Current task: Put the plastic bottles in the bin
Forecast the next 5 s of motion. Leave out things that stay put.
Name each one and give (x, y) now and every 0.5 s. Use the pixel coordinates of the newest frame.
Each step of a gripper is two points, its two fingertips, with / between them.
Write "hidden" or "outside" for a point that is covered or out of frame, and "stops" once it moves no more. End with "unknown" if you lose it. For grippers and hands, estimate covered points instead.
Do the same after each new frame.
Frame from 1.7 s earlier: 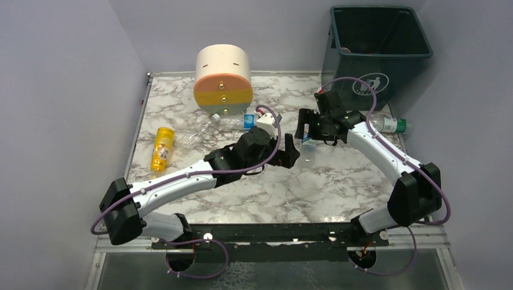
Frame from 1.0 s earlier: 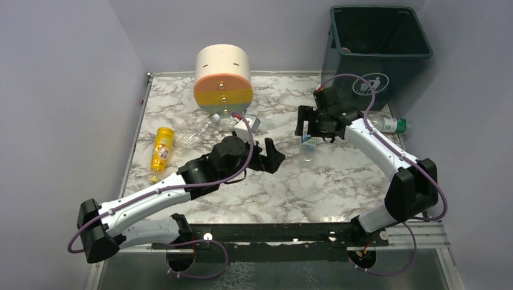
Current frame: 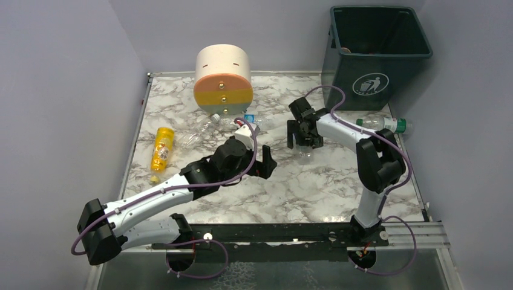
clear bottle with pale printed label: (305, 143) (303, 116) (311, 69) (349, 30) (374, 20) (370, 23) (359, 32) (363, 47) stops
left gripper: (266, 145)/(277, 164) (266, 146)/(276, 165) (270, 144)/(280, 163) (273, 141)/(283, 160) (272, 141)/(284, 160) (271, 141)/(283, 160) (269, 140)/(282, 159) (277, 140)/(289, 161) (278, 144)/(291, 165) (273, 148)/(288, 168) (268, 151)/(285, 170)
right gripper: (290, 148)/(316, 148) (295, 130)/(313, 130) (303, 89)/(319, 93) (338, 46)/(355, 56) (363, 29)/(378, 42) (363, 25)/(380, 41) (358, 23)/(379, 43) (360, 50)/(380, 67) (353, 113)/(371, 128) (353, 122)/(370, 148) (365, 115)/(375, 143)

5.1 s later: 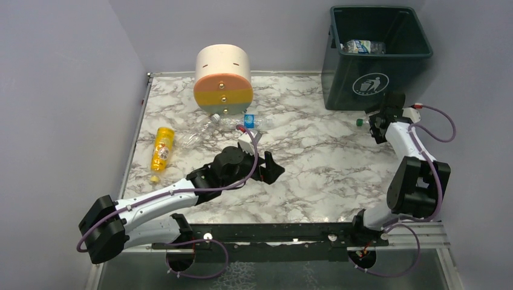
bottle with green cap and label: (384, 125) (384, 125) (385, 126) (385, 127) (383, 131) (371, 138) (343, 137) (324, 117) (323, 69) (324, 29) (355, 14)
left gripper: (268, 151)/(285, 170) (263, 152)/(281, 171) (260, 151)/(279, 169) (258, 150)/(276, 168) (256, 150)/(275, 167) (261, 148)/(278, 167) (268, 144)/(282, 164) (271, 143)/(283, 163) (269, 143)/(282, 163) (264, 144)/(279, 163) (259, 145)/(275, 164)
right gripper: (367, 113)/(376, 142) (373, 111)/(382, 140) (372, 114)/(381, 141) (369, 118)/(379, 142) (365, 125)/(376, 147) (356, 140)/(368, 158) (332, 143)/(346, 158) (315, 130)/(331, 141) (314, 89)/(330, 100) (313, 50)/(329, 62) (343, 27)/(359, 40)

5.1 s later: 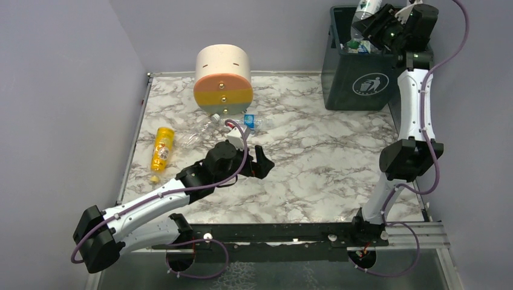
bottle with green cap and label: (365, 13) (355, 27) (346, 41) stops
left gripper: (258, 145)/(274, 164) (260, 140)/(273, 160) (262, 136)/(271, 156) (248, 119)/(268, 132) (233, 102)/(266, 106) (238, 100)/(270, 103) (241, 103)/(273, 106) (243, 106)/(276, 110) (241, 102)/(274, 107) (238, 94)/(269, 99) (235, 102)/(264, 106)
right gripper: (354, 25)/(369, 38) (352, 28)/(371, 44) (350, 31)/(373, 50) (332, 69)/(352, 85) (312, 110)/(328, 122) (310, 120)/(326, 132) (309, 126)/(325, 137) (308, 130)/(324, 142) (308, 133)/(324, 144) stops

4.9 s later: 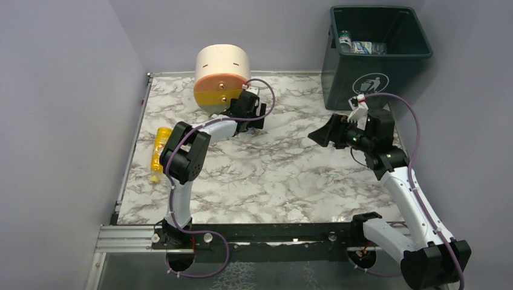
clear bottle with bright blue label: (246, 122) (252, 127) (271, 133) (285, 135) (292, 135) (293, 134) (293, 134) (295, 125) (300, 93) (334, 62) (367, 32)
left gripper: (234, 100)/(264, 104) (241, 117)/(265, 119) (261, 134)/(284, 137) (271, 142)/(293, 147) (252, 138)/(280, 143) (230, 136)/(264, 139) (226, 135)/(260, 138) (224, 134)/(260, 138) (223, 134)/(259, 137) (221, 134)/(256, 137) (219, 134)/(254, 137)
right gripper: (308, 135)/(324, 147) (307, 139)/(323, 149) (307, 141)/(323, 152) (307, 141)/(322, 151) (300, 140)/(316, 147) (291, 143)/(309, 146) (287, 146)/(304, 147) (292, 139)/(305, 141) (296, 114)/(310, 119) (325, 80)/(341, 89) (355, 47)/(371, 59)

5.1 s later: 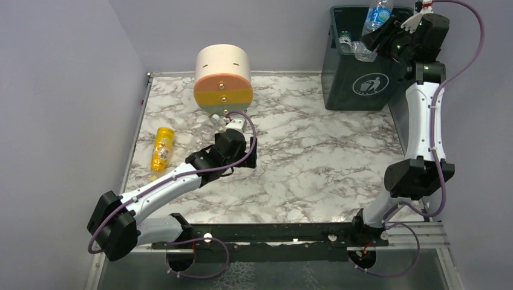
clear bottle with bright blue label: (374, 26) (372, 21) (372, 21) hidden hidden (388, 50) stops
unlabelled clear bottle with white cap: (204, 135) (204, 135) (204, 135) (204, 135) (204, 135) (204, 135) (204, 135) (204, 135) (208, 133) (215, 132) (236, 133)
left gripper: (218, 134)/(253, 137) (214, 134)/(251, 137) (207, 133)/(244, 135) (191, 122)/(231, 121) (176, 110)/(218, 106) (171, 116)/(213, 112) (173, 117)/(210, 114) (180, 117)/(211, 116) (191, 121)/(215, 120) (201, 124)/(220, 124) (222, 127)/(239, 128)
right gripper: (362, 40)/(378, 52) (362, 30)/(379, 44) (361, 25)/(380, 43) (355, 39)/(377, 59) (342, 73)/(362, 87) (322, 108)/(340, 120) (314, 126)/(333, 137) (314, 130)/(333, 141) (313, 132)/(333, 144) (313, 135)/(333, 146) (312, 137)/(332, 148)

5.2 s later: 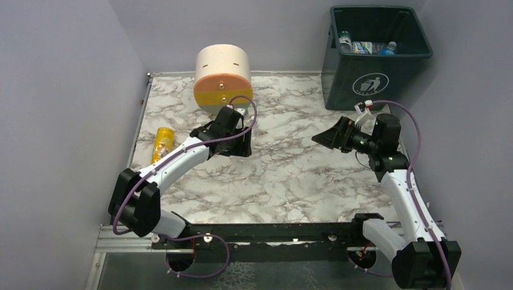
unlabelled clear bottle with white cap: (246, 134) (273, 137) (296, 142) (306, 146) (308, 147) (307, 147) (307, 146) (309, 107) (324, 71) (362, 41) (374, 29)
left gripper: (232, 128)/(248, 130) (261, 128)/(275, 147) (285, 131)/(296, 159) (295, 134)/(305, 164) (296, 135)/(307, 164) (294, 131)/(306, 160) (287, 125)/(301, 154) (261, 116)/(277, 142) (248, 112)/(265, 136) stops
right gripper: (312, 139)/(331, 149) (310, 137)/(332, 148) (307, 137)/(329, 147) (307, 138)/(324, 147) (307, 139)/(322, 147) (307, 139)/(322, 147) (306, 138)/(322, 146) (310, 97)/(326, 106) (329, 59)/(345, 70) (370, 28)/(386, 43) (385, 18)/(400, 34)

